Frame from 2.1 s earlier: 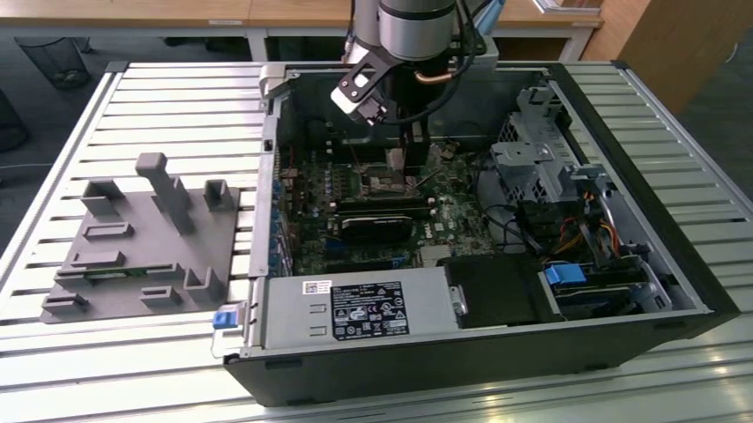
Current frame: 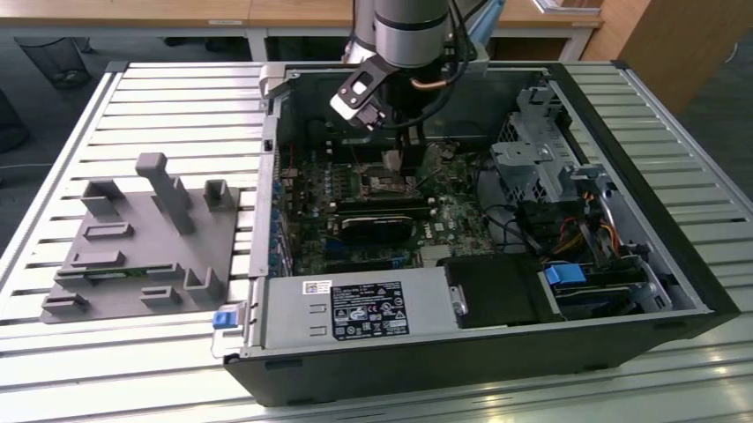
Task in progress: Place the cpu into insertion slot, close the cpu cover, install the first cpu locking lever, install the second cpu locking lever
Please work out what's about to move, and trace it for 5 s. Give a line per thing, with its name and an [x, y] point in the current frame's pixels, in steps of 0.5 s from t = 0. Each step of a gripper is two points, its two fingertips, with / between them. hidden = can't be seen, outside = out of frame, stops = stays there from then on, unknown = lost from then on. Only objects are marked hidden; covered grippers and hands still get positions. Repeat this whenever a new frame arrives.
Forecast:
silver CPU chip: [399, 161] [397, 163] [394, 165] [392, 168] [391, 169] [389, 171] [387, 172] [386, 174] stops
gripper: [414, 198]/[409, 174] [413, 200]/[407, 176] [410, 202]/[405, 179] [406, 202]/[401, 179] [404, 204]/[399, 180] [402, 206]/[398, 183] [400, 208]/[396, 185] [399, 209]/[394, 187] stops

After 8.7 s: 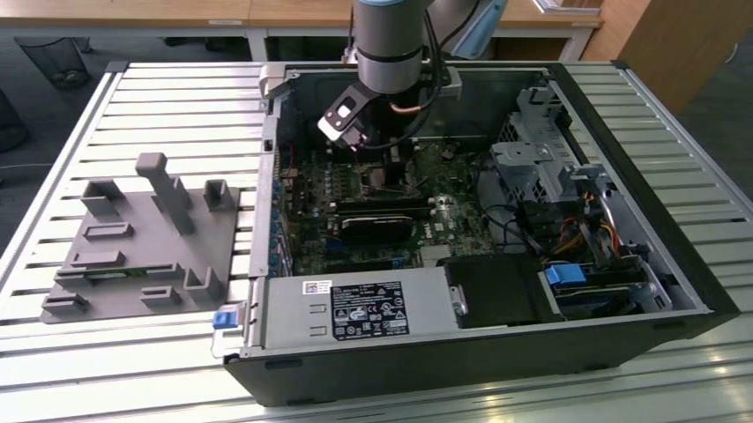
gripper: [399, 210]/[394, 184] [399, 205]/[395, 189] [397, 200]/[396, 192] [397, 196]/[396, 195] stops

